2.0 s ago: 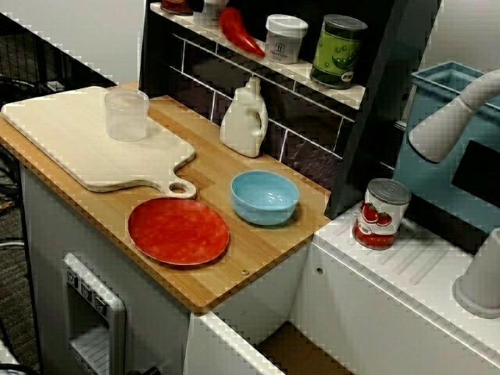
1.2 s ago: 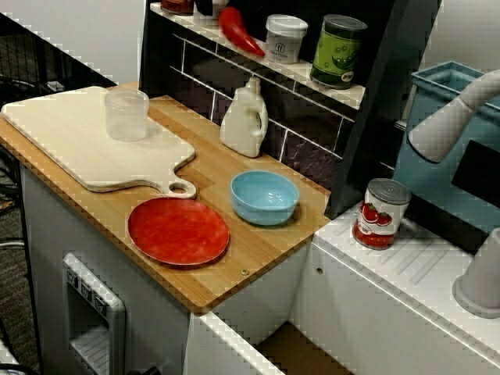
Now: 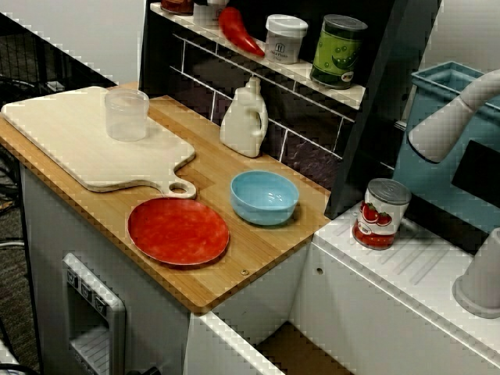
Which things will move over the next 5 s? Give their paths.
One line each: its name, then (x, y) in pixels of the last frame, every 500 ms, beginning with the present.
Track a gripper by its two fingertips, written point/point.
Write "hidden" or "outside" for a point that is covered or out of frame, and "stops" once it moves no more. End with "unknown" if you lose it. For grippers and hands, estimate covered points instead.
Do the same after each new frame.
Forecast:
red chili pepper: (238, 32) (238, 32) (238, 32) (238, 32) (238, 32) (239, 33) (240, 34) (216, 27) (180, 15) (174, 36) (186, 77)
black robot gripper: (202, 5)/(252, 5) (206, 16)/(254, 16) (211, 25)/(255, 25) (212, 27)/(256, 27) (216, 33)/(258, 34) (219, 42)/(260, 39) (221, 50)/(258, 44) (197, 43)/(232, 38) (160, 29)/(197, 25) (154, 45)/(192, 47) (168, 83)/(204, 91)

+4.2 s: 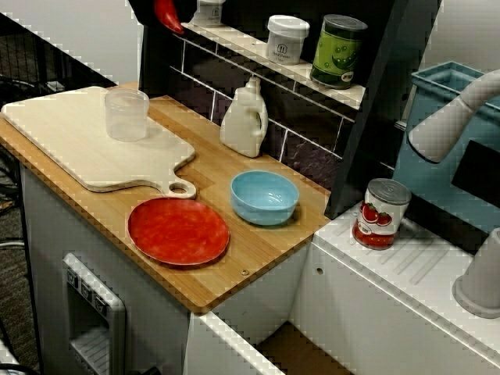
red chili pepper: (166, 11) (179, 52) (191, 94) (201, 130) (200, 148) (197, 165) (181, 177) (173, 182) (171, 181) (170, 181) (174, 193)
black robot gripper: (146, 23)/(185, 21) (160, 61)/(197, 65) (174, 99)/(209, 109) (185, 132)/(218, 147) (186, 149)/(216, 165) (183, 164)/(211, 182) (169, 175)/(195, 194) (162, 179)/(188, 198) stops

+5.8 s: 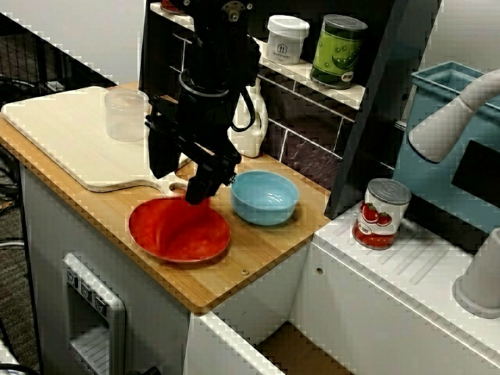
red chili pepper: (183, 216) (182, 212) (181, 207) (174, 205) (168, 205) stops
black robot gripper: (159, 176)/(192, 202) (151, 168)/(186, 195) (144, 161)/(180, 187) (140, 152)/(171, 174) (155, 145)/(169, 152) (175, 142)/(183, 145) (212, 147)/(221, 150) (253, 151)/(262, 154) (268, 160)/(277, 164) (276, 170)/(284, 172) (278, 181)/(286, 184)

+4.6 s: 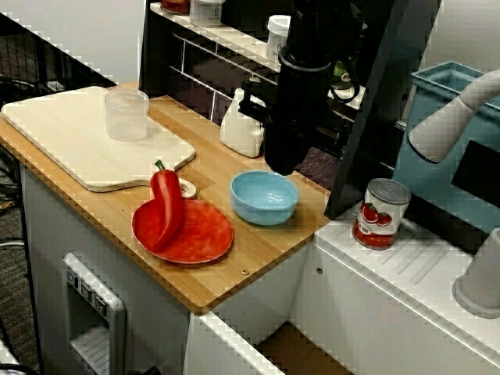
black robot gripper: (277, 171)/(285, 173) (278, 184)/(286, 186) (254, 158)/(278, 167) (211, 153)/(257, 183) (0, 250)/(80, 336) (70, 237)/(136, 303) (143, 214)/(203, 263) (213, 177)/(274, 214) (239, 154)/(289, 178) (260, 151)/(287, 164) (270, 153)/(283, 159)

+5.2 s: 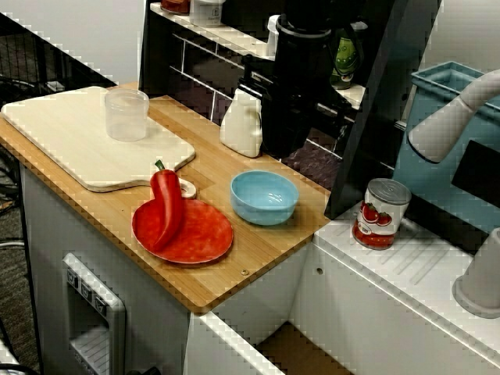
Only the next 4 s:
black robot gripper: (273, 154)/(281, 157) (272, 161)/(284, 166) (262, 162)/(289, 179) (253, 144)/(296, 171) (251, 141)/(298, 170) (268, 168)/(296, 185) (285, 181)/(295, 185) (288, 186)/(297, 189) (295, 192)/(303, 195)

